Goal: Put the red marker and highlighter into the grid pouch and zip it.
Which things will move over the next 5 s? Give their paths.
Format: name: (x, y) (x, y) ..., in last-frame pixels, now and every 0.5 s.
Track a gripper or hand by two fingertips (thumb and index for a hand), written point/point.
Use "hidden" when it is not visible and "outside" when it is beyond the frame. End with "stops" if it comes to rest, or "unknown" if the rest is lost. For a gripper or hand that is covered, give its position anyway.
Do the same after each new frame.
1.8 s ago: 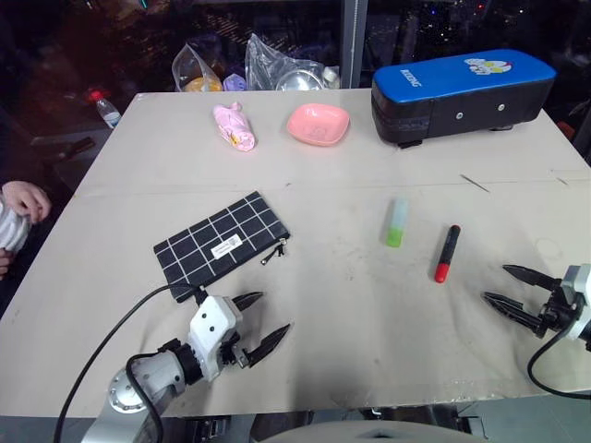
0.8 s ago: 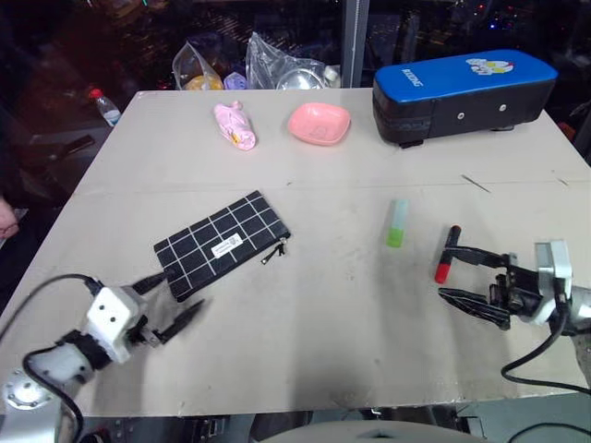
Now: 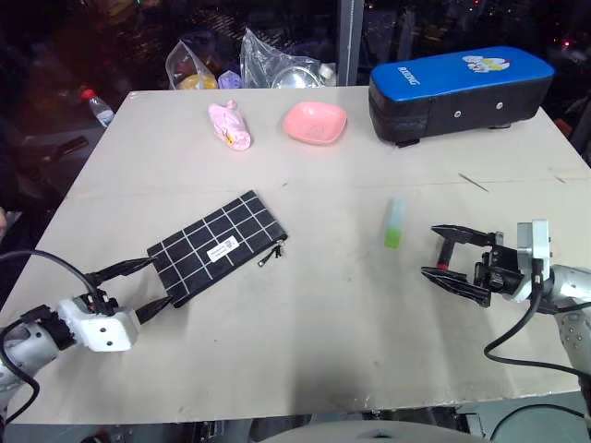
black grid zipper pouch: (222, 246) (222, 246) (222, 246) (222, 246) (223, 244) (233, 239) (242, 234) (252, 219) (260, 208) (271, 192) (279, 179)
left gripper: (157, 258)/(174, 296) (156, 266)/(172, 303) (161, 263)/(175, 299) (173, 250)/(188, 284) (169, 256)/(186, 291) (180, 248)/(196, 284) (191, 240)/(207, 277) (216, 234)/(224, 260) (237, 233)/(240, 244) (252, 215)/(254, 222) (262, 201)/(265, 205)
right gripper: (430, 228)/(421, 269) (431, 230)/(420, 270) (431, 231)/(420, 270) (432, 231)/(420, 271) (433, 233)/(420, 272) (432, 233)/(418, 271) (431, 233)/(416, 271) (430, 229)/(415, 268) (430, 226)/(415, 266) (431, 223)/(415, 262) (432, 221)/(416, 258)
human hand: (1, 231)/(4, 227) (0, 230)/(3, 225) (3, 228)/(11, 220) (6, 226)/(18, 217) (3, 228)/(15, 220) (6, 223)/(26, 215) (9, 219)/(37, 209) (4, 224)/(28, 214) (4, 228)/(24, 218) (7, 226)/(30, 216) (9, 224)/(35, 215)

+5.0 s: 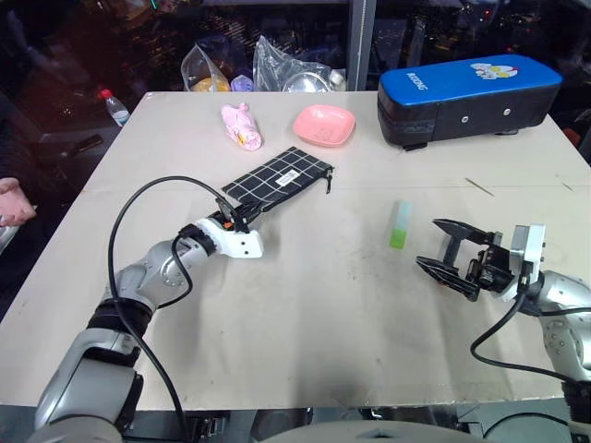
black grid zipper pouch: (279, 179) (313, 193) (347, 207) (353, 212) (352, 215) (355, 219) (355, 220) (356, 223) (356, 223) (356, 207) (355, 196)
left gripper: (262, 201)/(265, 205) (285, 208)/(288, 212) (308, 215)/(310, 220) (311, 217)/(314, 225) (311, 218)/(314, 231) (312, 216)/(317, 241) (317, 222)/(319, 234) (321, 226)/(323, 232) (319, 218)/(321, 222) (315, 198)/(317, 202) (317, 191)/(319, 195)
right gripper: (432, 221)/(416, 258) (423, 203)/(406, 243) (415, 186)/(396, 227) (414, 188)/(400, 218) (412, 193)/(405, 208) (411, 197)/(410, 200) (412, 197)/(411, 200) (411, 198)/(410, 201) (416, 206)/(415, 209) (421, 196)/(420, 200) (415, 188)/(414, 192)

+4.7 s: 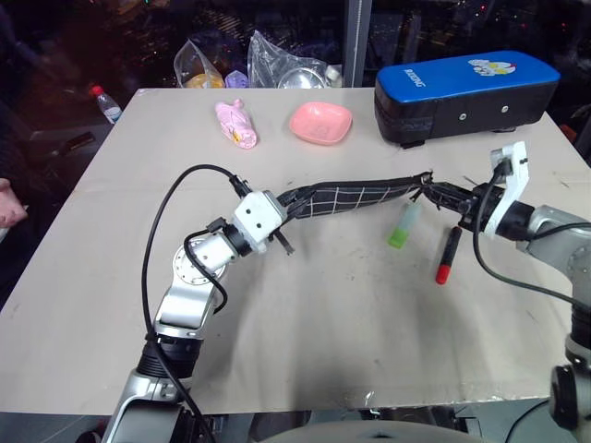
black grid zipper pouch: (356, 197) (354, 196) (353, 195) (349, 194) (348, 202) (345, 209) (343, 216) (341, 223) (345, 224) (351, 222) (361, 213)
left gripper: (314, 189)/(316, 193) (318, 193)/(320, 197) (323, 196)/(325, 201) (328, 199)/(331, 204) (331, 210)/(333, 214) (335, 222)/(337, 226) (337, 228)/(338, 232) (339, 234)/(340, 238) (340, 234)/(341, 239) (339, 228)/(341, 233) (335, 224)/(336, 229)
right gripper: (422, 186)/(421, 190) (410, 189)/(409, 193) (398, 192)/(397, 196) (383, 198)/(383, 202) (372, 199)/(372, 203) (361, 196)/(361, 199) (354, 204)/(354, 208) (346, 213)/(347, 216) (346, 212)/(346, 216) (356, 210)/(356, 214) (390, 186)/(386, 213)

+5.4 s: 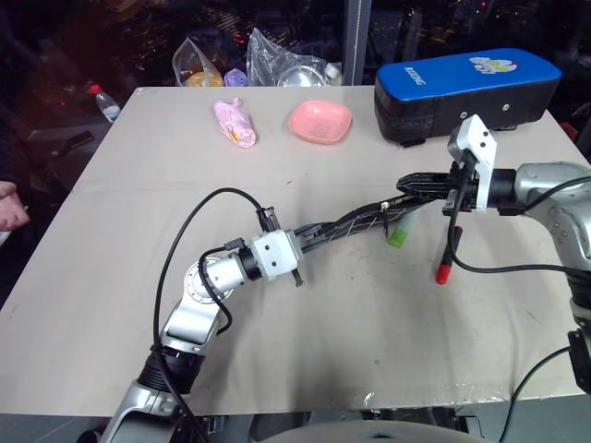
black grid zipper pouch: (366, 218) (366, 218) (361, 218) (358, 209) (356, 208) (354, 206) (353, 204) (355, 202) (358, 202) (363, 203) (365, 204)
red and black marker: (449, 255) (449, 255) (449, 255) (449, 255) (449, 255) (449, 255) (449, 255) (449, 255) (444, 242) (425, 213) (398, 208)
left gripper: (336, 225)/(338, 230) (336, 225)/(338, 230) (338, 225)/(339, 230) (339, 223)/(341, 228) (333, 218)/(335, 223) (327, 213)/(329, 218) (320, 208)/(322, 213) (316, 208)/(318, 213) (317, 210)/(319, 215) (324, 214)/(326, 218) (327, 216)/(329, 220)
right gripper: (397, 183)/(397, 187) (406, 195)/(406, 198) (380, 213)/(380, 221) (367, 208)/(366, 224) (384, 197)/(377, 224) (400, 185)/(388, 224) (430, 191)/(408, 226) (449, 242)/(421, 255) (451, 249)/(435, 255) (439, 210)/(434, 222) (427, 199)/(422, 213)
human hand: (8, 229)/(29, 220) (8, 231)/(29, 221) (8, 231)/(27, 222) (8, 230)/(28, 221) (8, 230)/(28, 221) (8, 230)/(27, 221) (7, 230)/(26, 222) (5, 231)/(21, 224) (3, 230)/(16, 223) (2, 226)/(10, 221) (1, 226)/(5, 222)

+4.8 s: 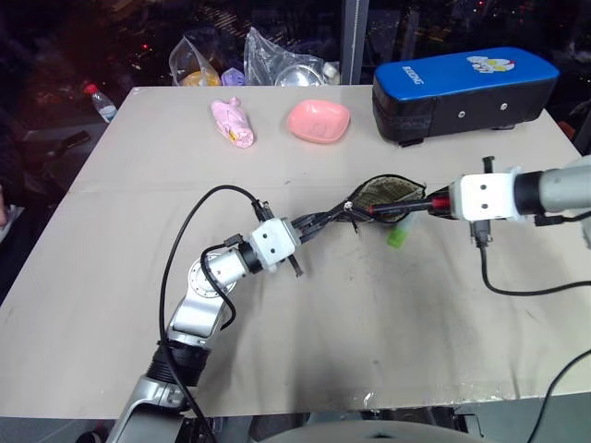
red and black marker: (410, 206) (380, 210) (350, 214) (338, 216) (338, 215) (337, 214) (338, 215) hidden hidden hidden hidden
green highlighter: (404, 225) (404, 225) (404, 225) (404, 225) (406, 219) (436, 183) (462, 151) (421, 173) (380, 194) (365, 202) (365, 202)
right gripper: (427, 197)/(428, 211) (427, 201)/(415, 216) (427, 204)/(402, 220) (417, 225)/(387, 233) (412, 232)/(390, 236) (453, 199)/(437, 209) (494, 155)/(478, 177) (464, 154)/(455, 187) (434, 152)/(431, 197) (409, 190)/(394, 228) (363, 218)/(354, 231)

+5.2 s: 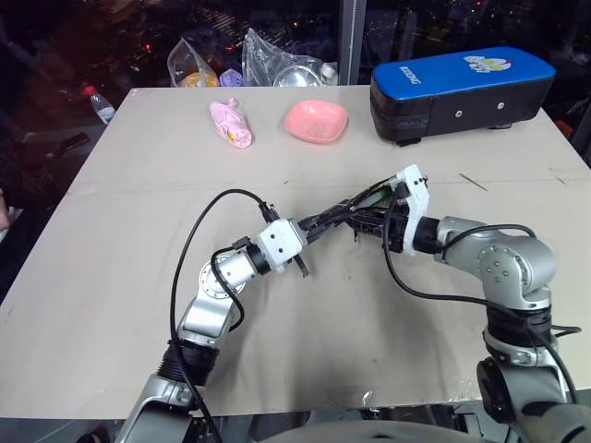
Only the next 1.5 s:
black grid zipper pouch: (365, 200) (365, 197) (349, 210) (336, 220)
left gripper: (331, 216)/(333, 220) (333, 218)/(335, 221) (298, 229)/(313, 243) (271, 237)/(295, 260)
right gripper: (347, 215)/(346, 220) (423, 180)/(422, 184) (437, 203)/(427, 221) (448, 221)/(430, 251)

